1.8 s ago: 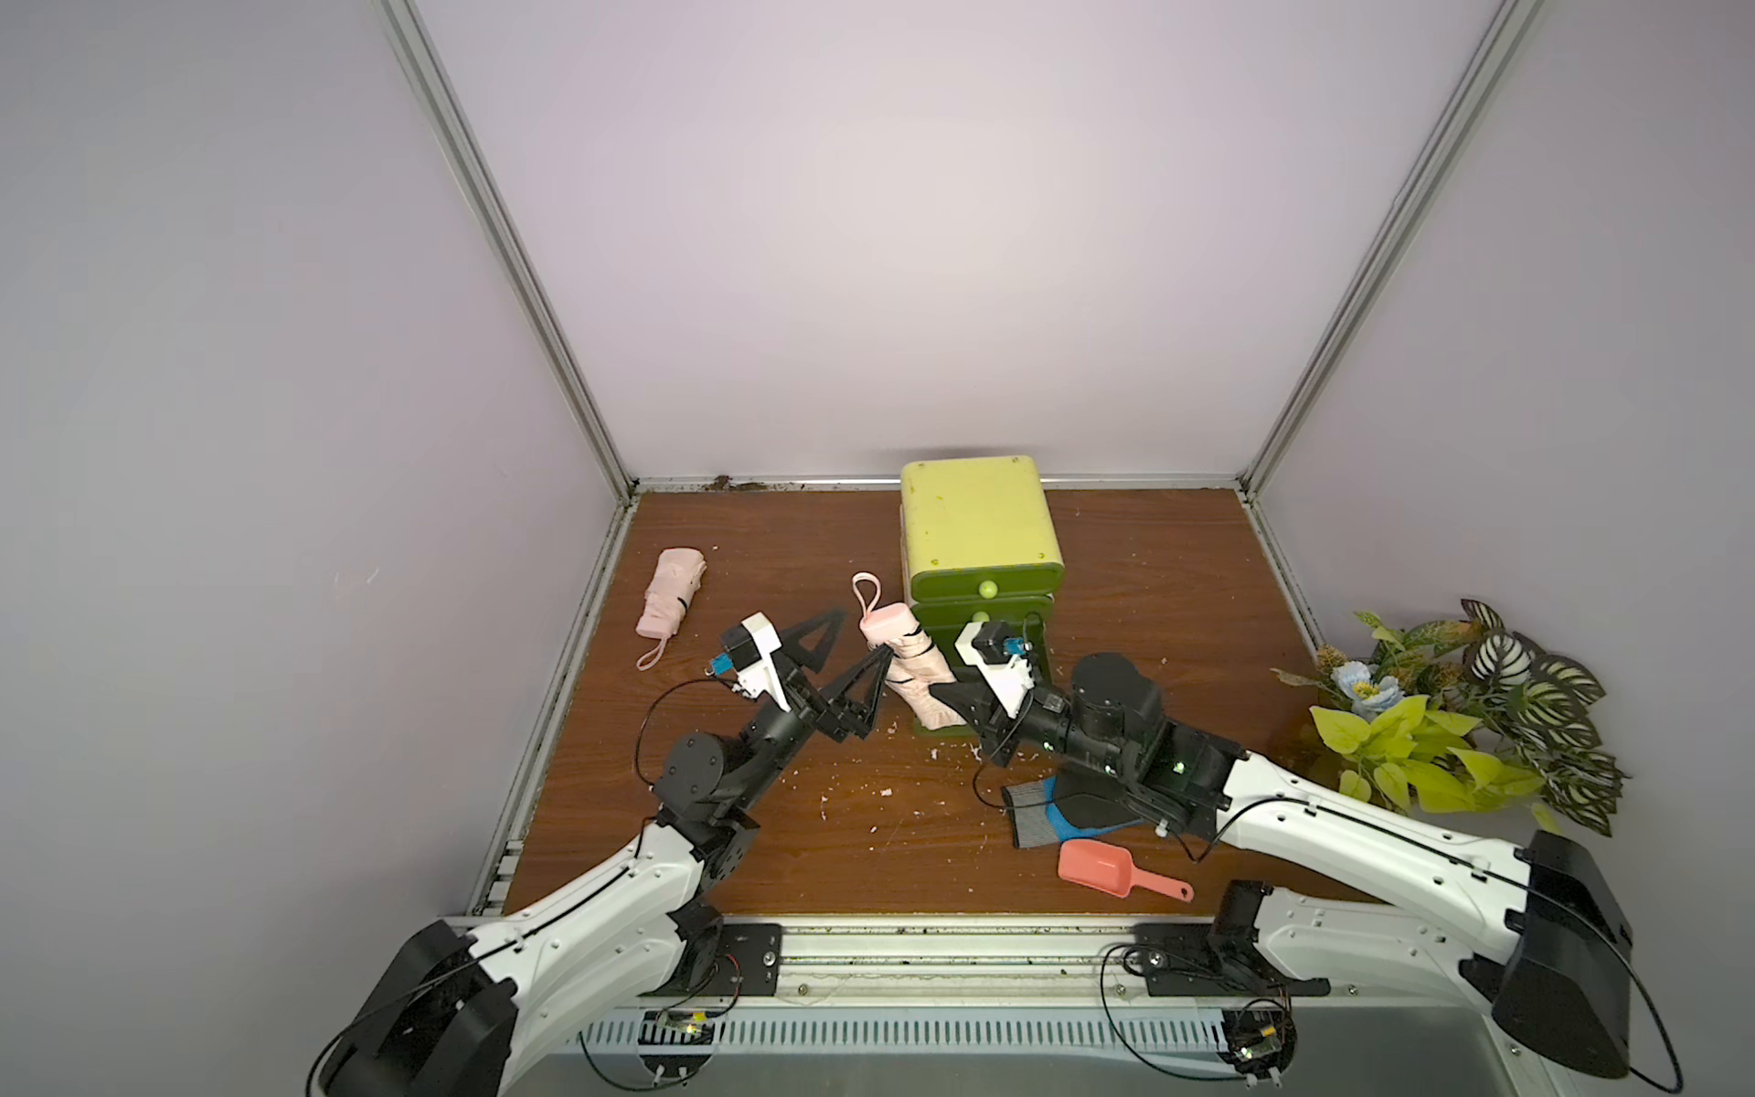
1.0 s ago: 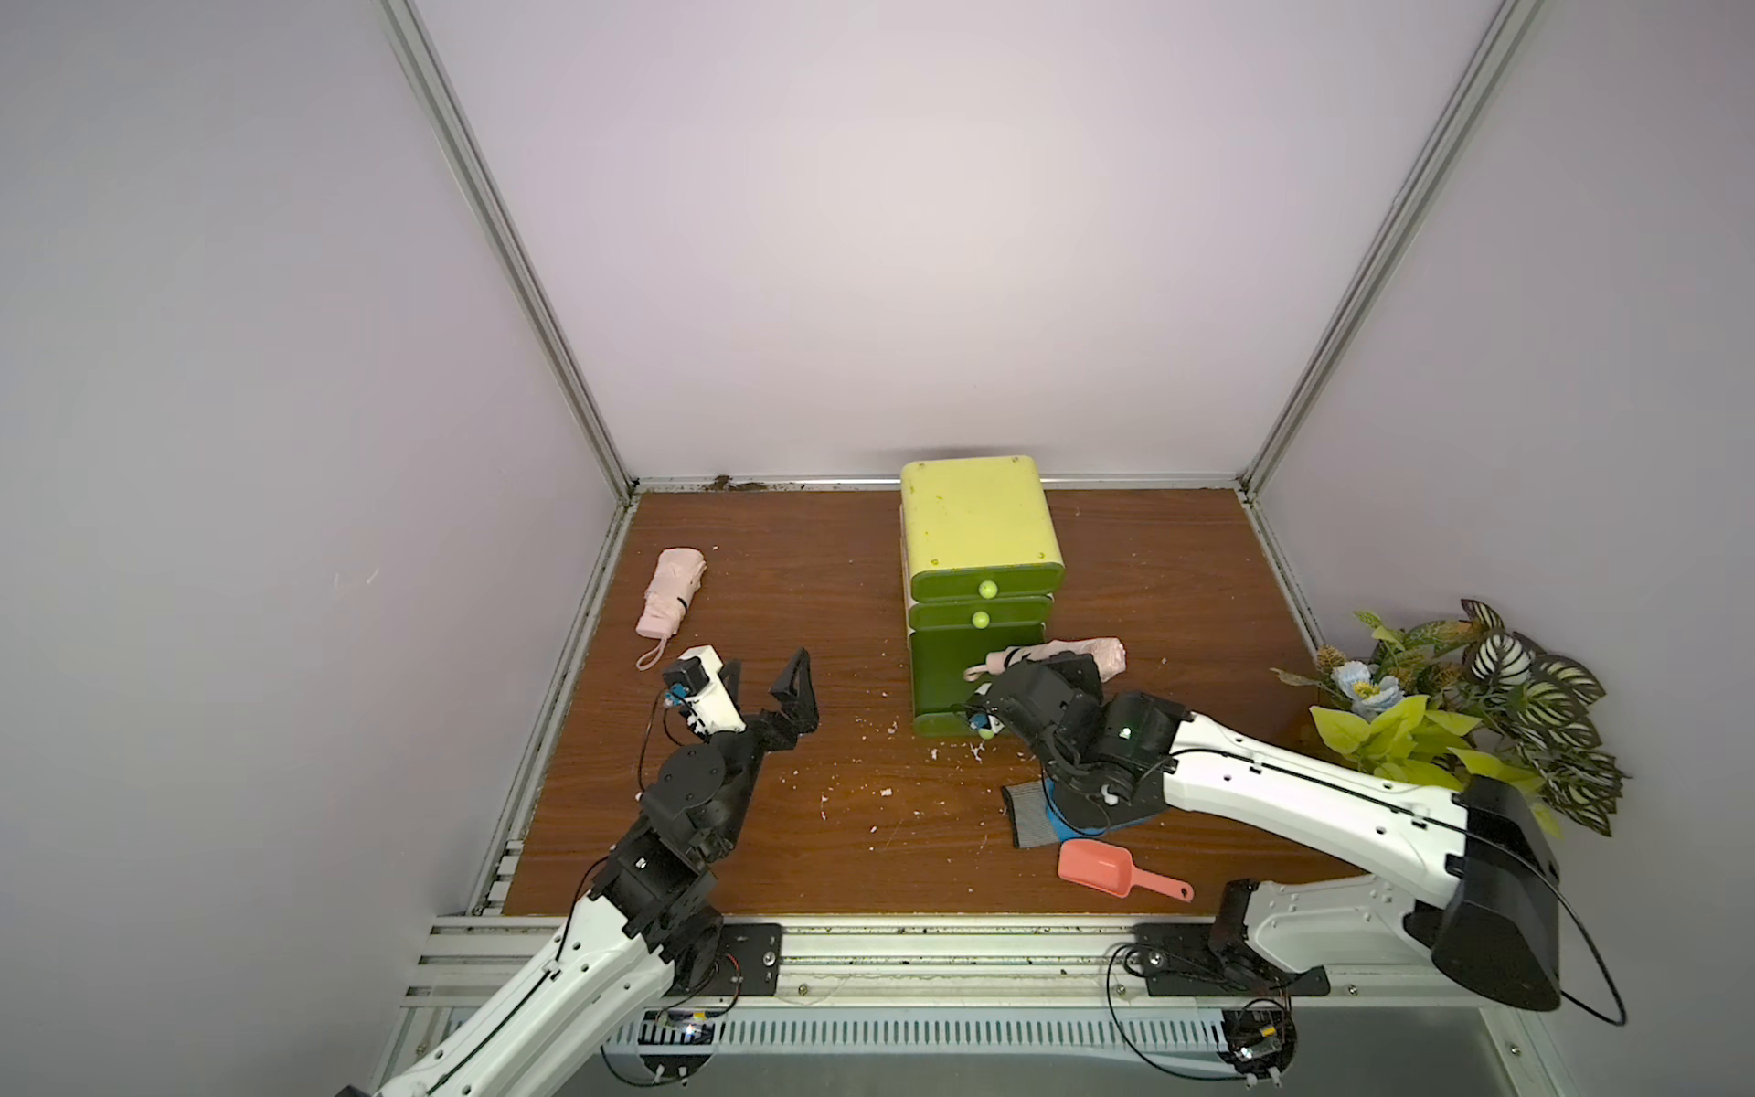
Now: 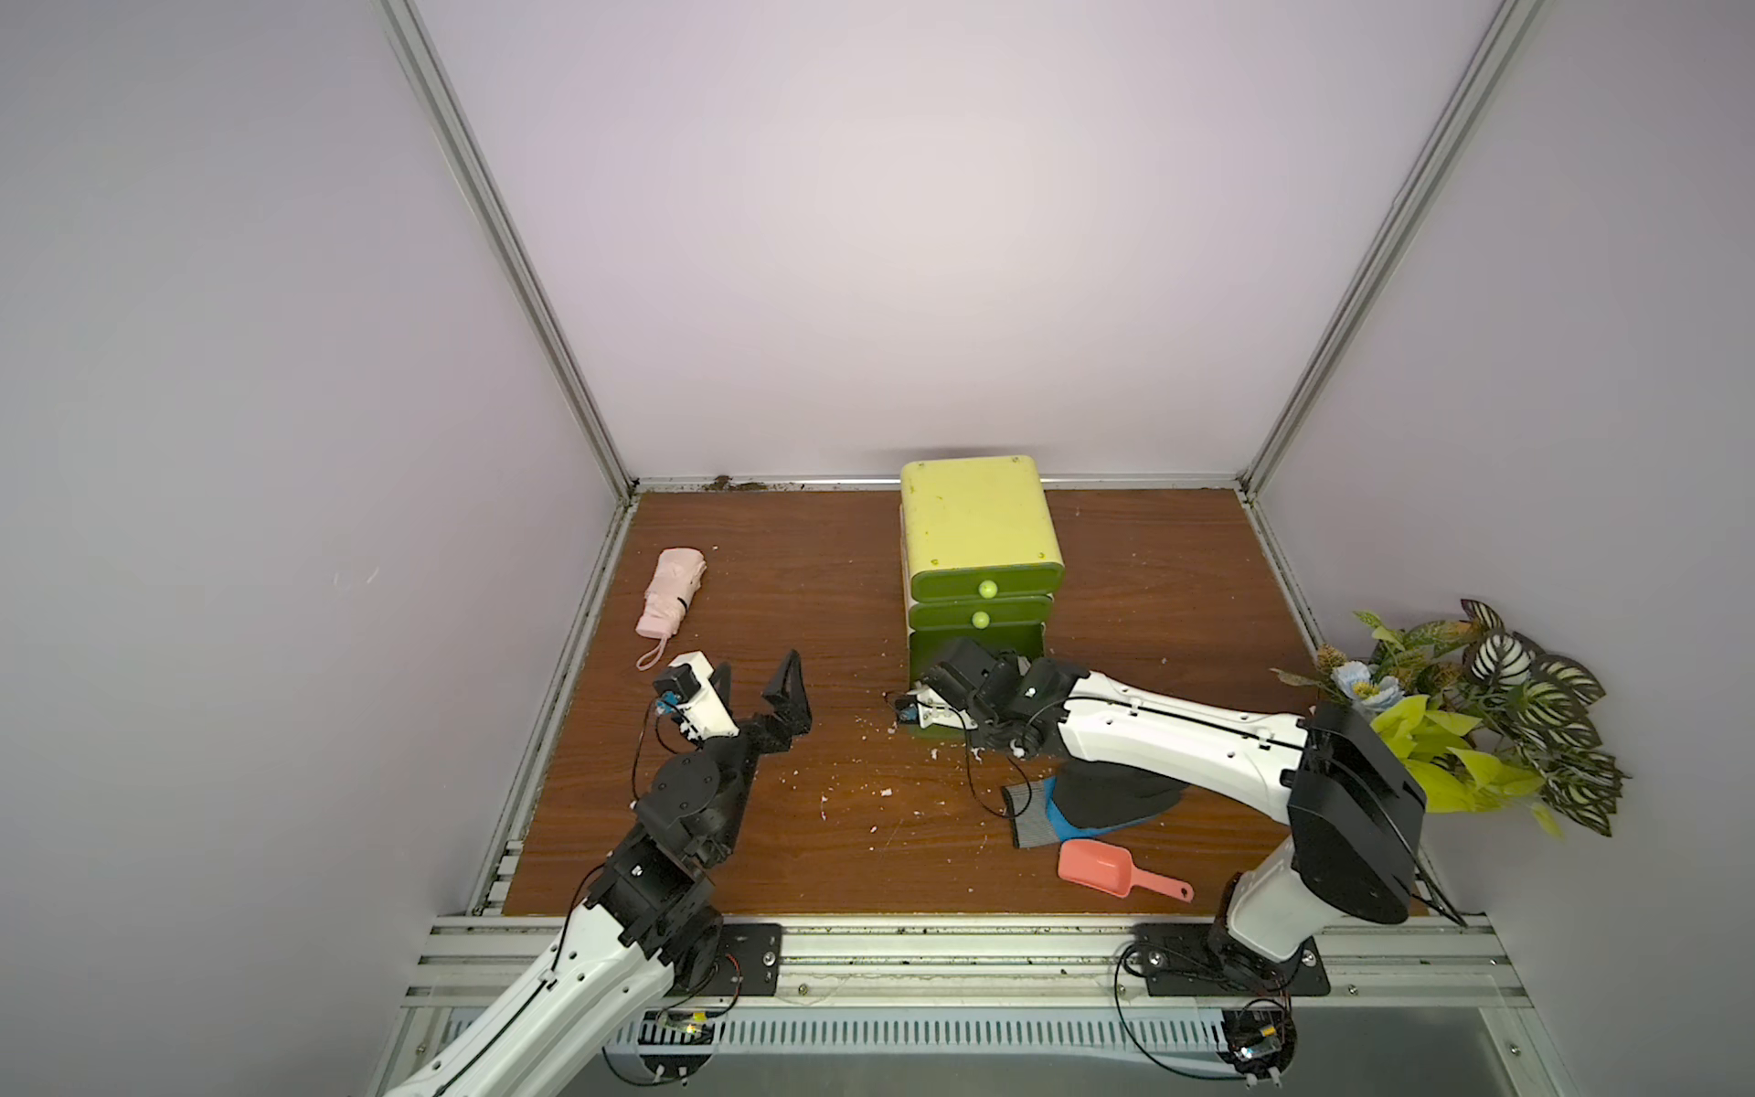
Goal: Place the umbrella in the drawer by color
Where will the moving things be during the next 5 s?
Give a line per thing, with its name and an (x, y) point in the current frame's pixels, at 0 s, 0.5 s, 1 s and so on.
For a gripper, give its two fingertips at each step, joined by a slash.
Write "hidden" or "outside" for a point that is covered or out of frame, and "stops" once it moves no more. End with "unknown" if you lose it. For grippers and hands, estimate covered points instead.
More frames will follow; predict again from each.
pink folded umbrella: (669, 592) (669, 592) hidden (669, 592) (669, 592) (682, 575) (773, 522) (936, 588) (927, 622) (935, 642) (951, 660)
robot's left gripper: (733, 665)/(795, 654) (733, 674)/(796, 655) (718, 591)/(775, 560) (657, 579)/(713, 559) (653, 591)/(698, 595) (679, 579)/(682, 579) (768, 493)/(773, 493) (919, 607)/(924, 611) (913, 642)/(917, 647) (928, 663)/(932, 669) (943, 683)/(946, 689)
robot's right gripper: (985, 704)/(980, 657) (996, 711)/(1031, 664) (1031, 726)/(1084, 689) (1033, 725)/(1092, 684) (1028, 729)/(1084, 688) (1025, 732)/(1081, 691) (1023, 734)/(1079, 692) (988, 655)/(1048, 607) (932, 673)/(987, 619) (923, 661)/(977, 608) (925, 681)/(970, 620)

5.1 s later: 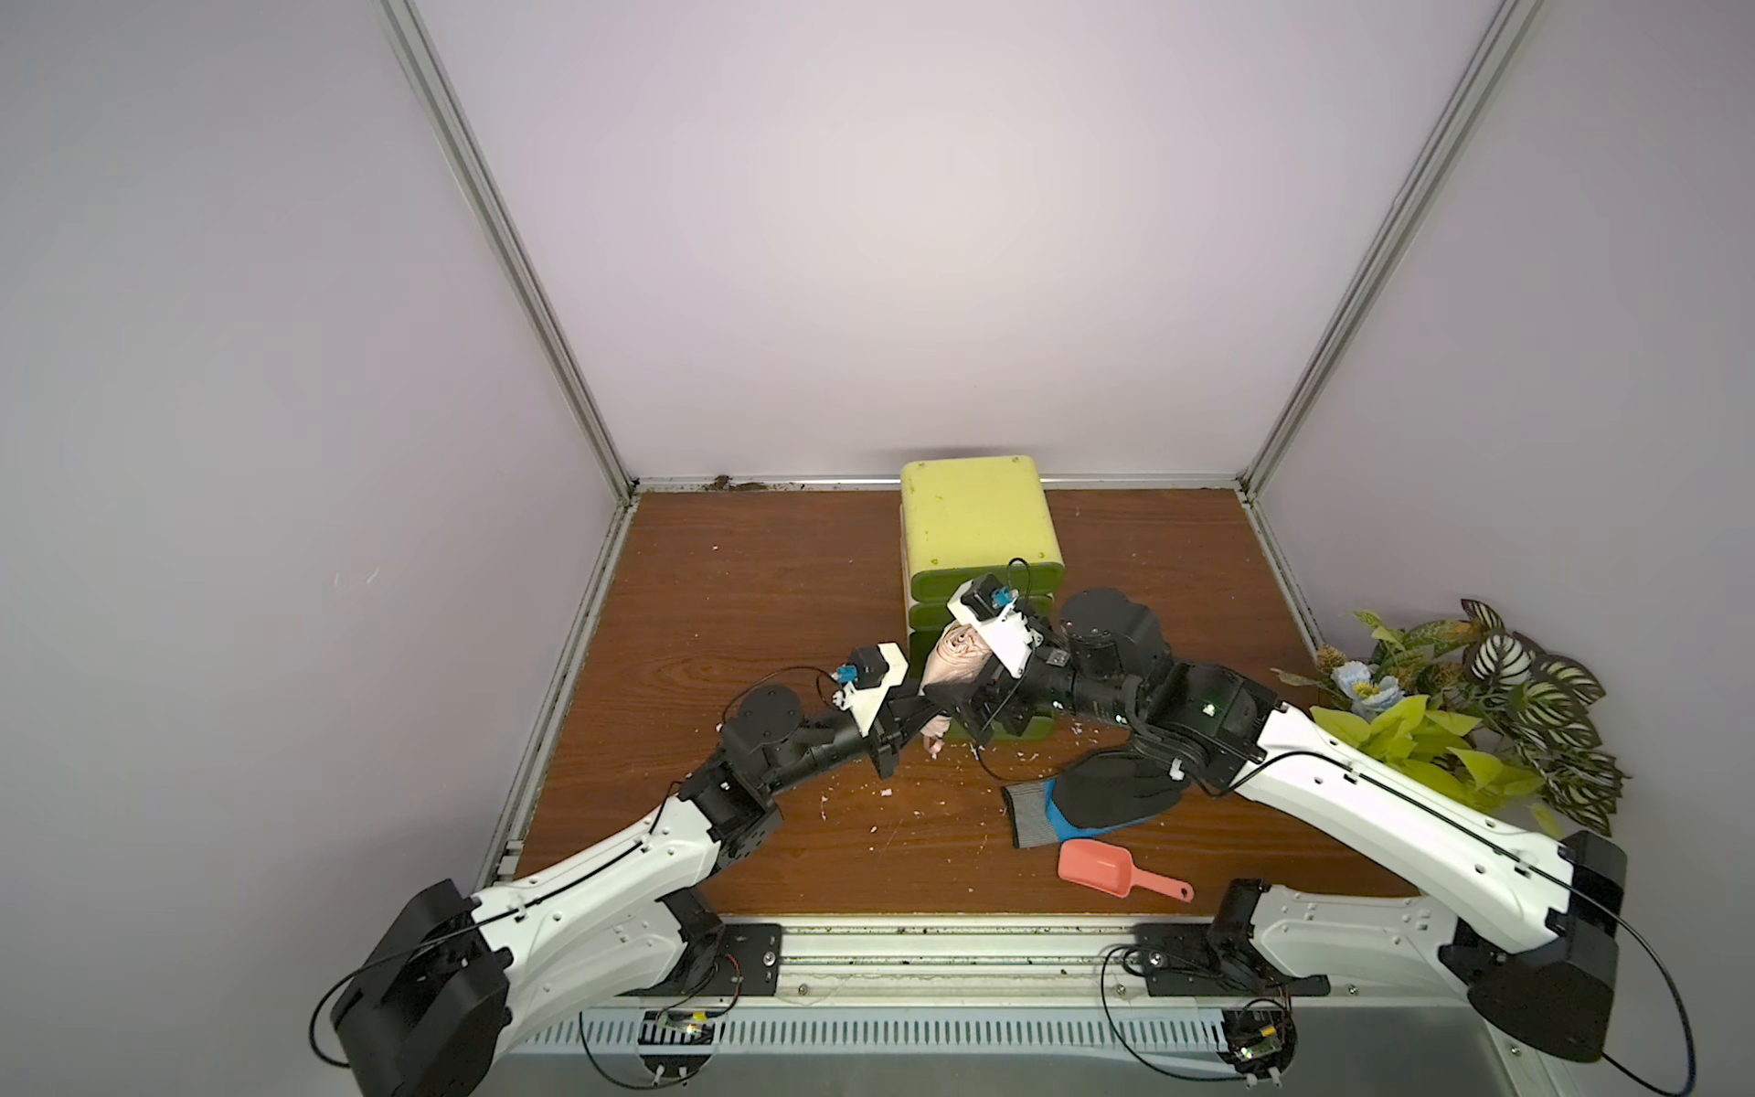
pink folded umbrella: (954, 664) (960, 672) (996, 656) (1001, 655) (988, 659) (971, 663) (966, 664) (963, 661) (965, 641) stops
robot's left gripper: (946, 687)/(950, 694) (949, 692)/(953, 699) (846, 617)/(909, 655) (756, 660)/(826, 665) (764, 661)/(832, 666) (772, 660)/(840, 667) (775, 658)/(842, 666) (777, 659)/(844, 666) (779, 660)/(845, 667) (783, 662)/(850, 670) (787, 639)/(855, 644)
robot's right gripper: (926, 684)/(969, 624) (944, 674)/(959, 652) (989, 647)/(1013, 629) (1000, 649)/(1023, 636) (965, 654)/(984, 644) (974, 639)/(1019, 628) (992, 637)/(1023, 625) (974, 679)/(988, 673) (997, 647)/(1012, 642) (1010, 646)/(1033, 639) (1025, 662)/(1058, 647)

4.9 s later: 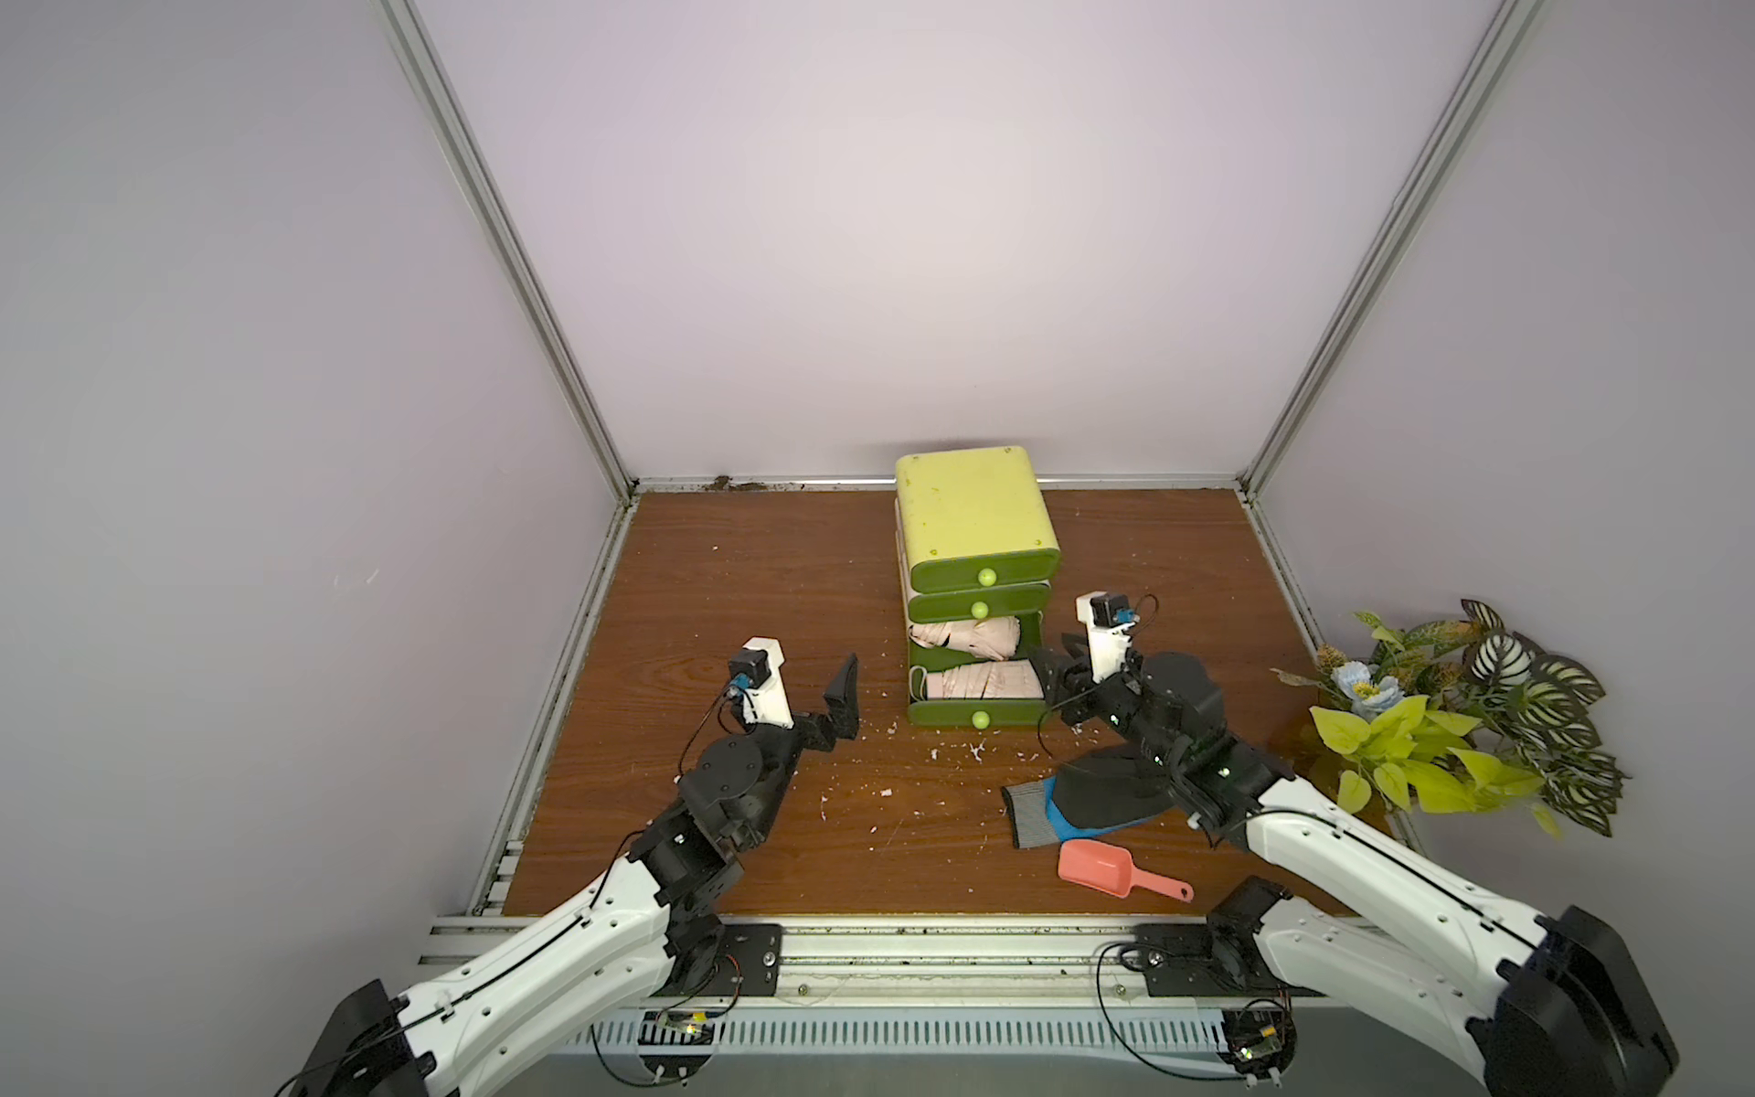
robot's left gripper: (786, 649)/(854, 657) (846, 489)/(912, 484) (886, 438)/(927, 433) (921, 459)/(952, 460) (921, 469)/(956, 469) (917, 478)/(952, 474) (908, 471)/(939, 456) (845, 462)/(883, 443) (902, 537)/(947, 526) (901, 540)/(947, 526) (875, 574)/(925, 562)
robot's right gripper: (1028, 647)/(1060, 634) (1002, 734)/(1034, 716) (999, 738)/(1035, 723) (989, 719)/(1027, 710) (985, 665)/(1023, 657) (958, 642)/(992, 634) (951, 648)/(992, 633) (1028, 568)/(1085, 553) (1014, 523)/(1054, 528) (992, 539)/(1034, 542) (973, 596)/(1020, 590)

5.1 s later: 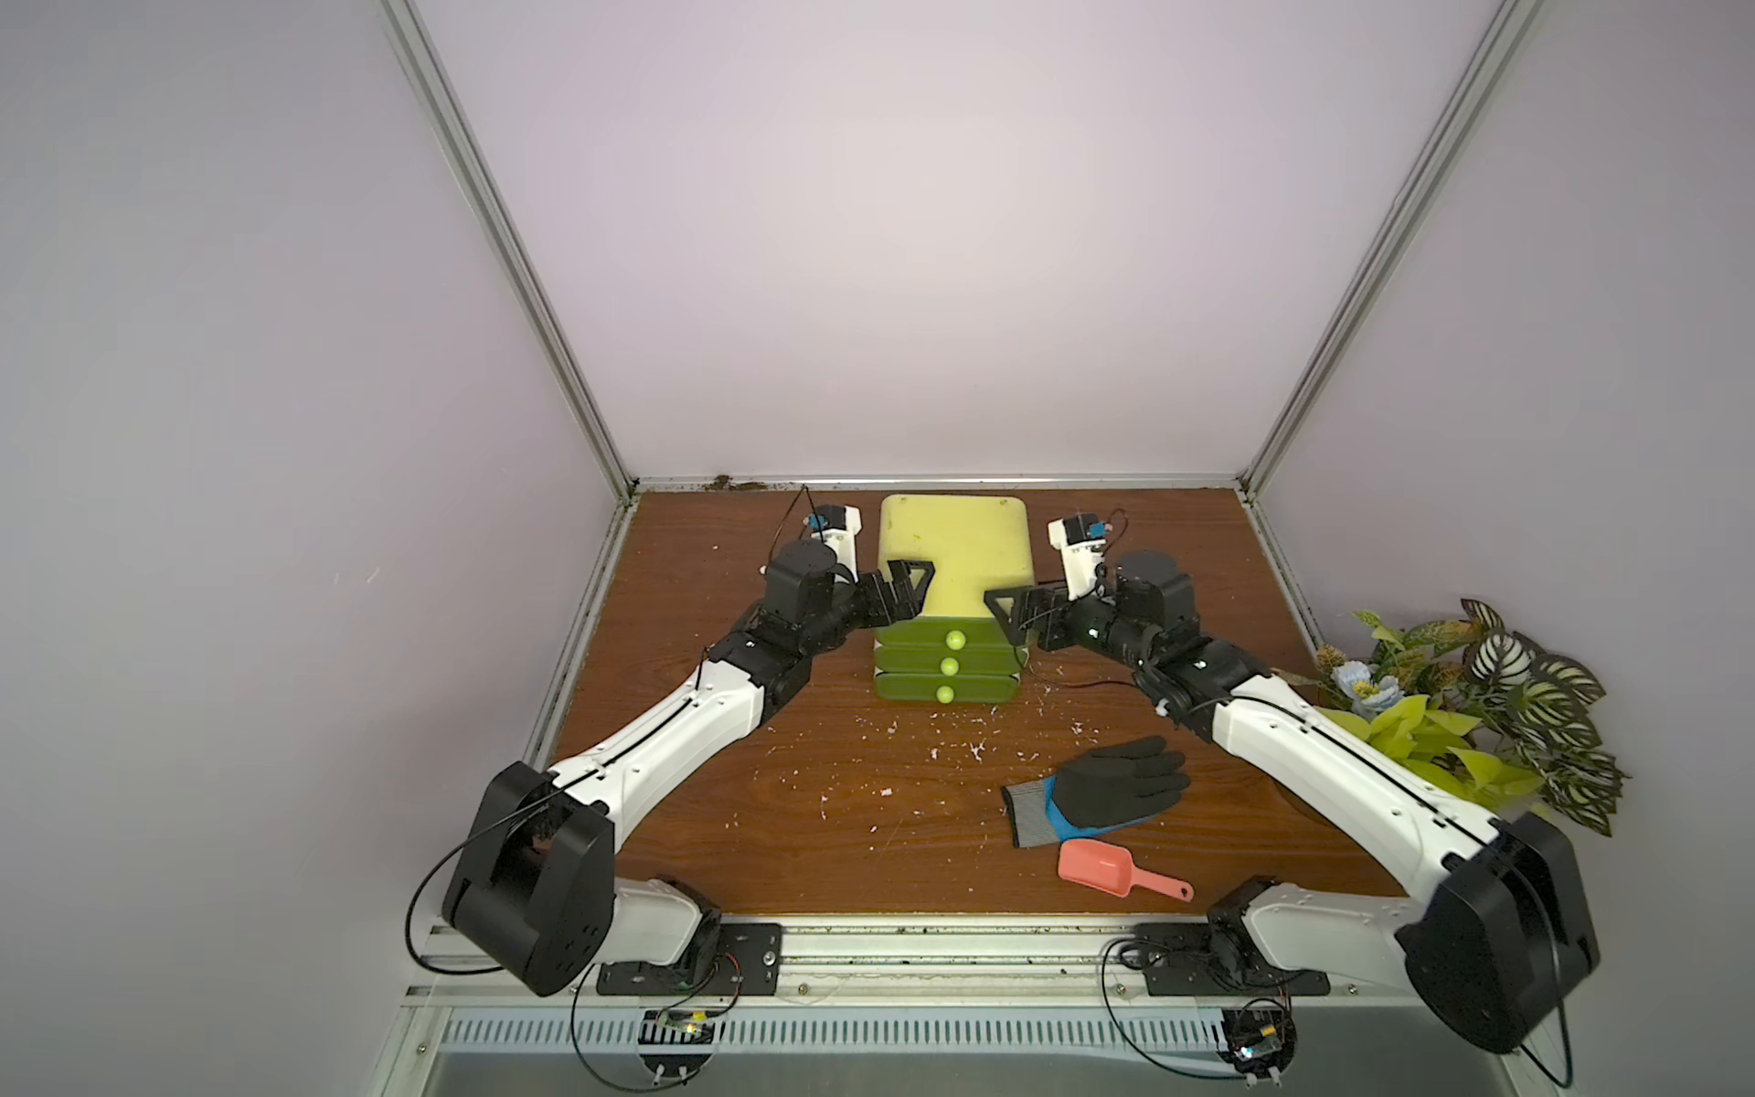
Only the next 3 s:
robot's left gripper: (882, 578)/(933, 568) (819, 562)/(884, 563) (712, 604)/(789, 606) (658, 620)/(731, 606) (669, 682)/(736, 668) (671, 639)/(739, 626) (672, 639)/(739, 627)
robot's right gripper: (987, 592)/(1037, 583) (1115, 638)/(1187, 634) (1147, 641)/(1216, 642) (1135, 635)/(1200, 629) stops

